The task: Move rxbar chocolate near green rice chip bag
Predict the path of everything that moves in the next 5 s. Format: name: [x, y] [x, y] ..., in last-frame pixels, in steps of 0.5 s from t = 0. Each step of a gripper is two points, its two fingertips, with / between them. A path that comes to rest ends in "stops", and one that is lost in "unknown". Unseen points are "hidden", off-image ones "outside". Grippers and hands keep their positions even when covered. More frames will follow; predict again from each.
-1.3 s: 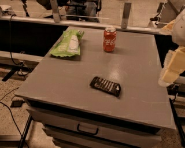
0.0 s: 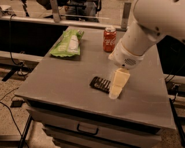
black rxbar chocolate bar: [106, 86] [106, 86] [106, 86] [106, 86] [107, 86] [107, 84] [105, 78] [102, 71] [100, 67] [97, 55] [92, 46]
white robot gripper with yellow fingers: [113, 97]/[110, 58] [111, 102]/[111, 66] [110, 103]/[110, 70] [108, 99]/[108, 75] [109, 92]/[108, 79] [109, 90]/[108, 76] [107, 85]/[106, 71] [104, 77]/[102, 63] [102, 74]/[100, 60] [99, 62]/[97, 48] [93, 53]/[93, 40]

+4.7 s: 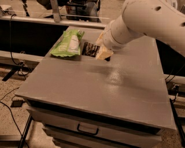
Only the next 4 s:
black rxbar chocolate bar: [96, 51] [90, 44] [84, 41] [81, 43] [81, 43] [92, 52] stops
white robot gripper with yellow fingers: [98, 59]/[97, 45] [91, 50]/[90, 38] [84, 47]/[85, 35] [81, 48]/[82, 37] [81, 48]/[82, 38] [82, 56]/[87, 29] [85, 57]/[91, 26] [91, 55]/[98, 24] [101, 53]/[111, 20]

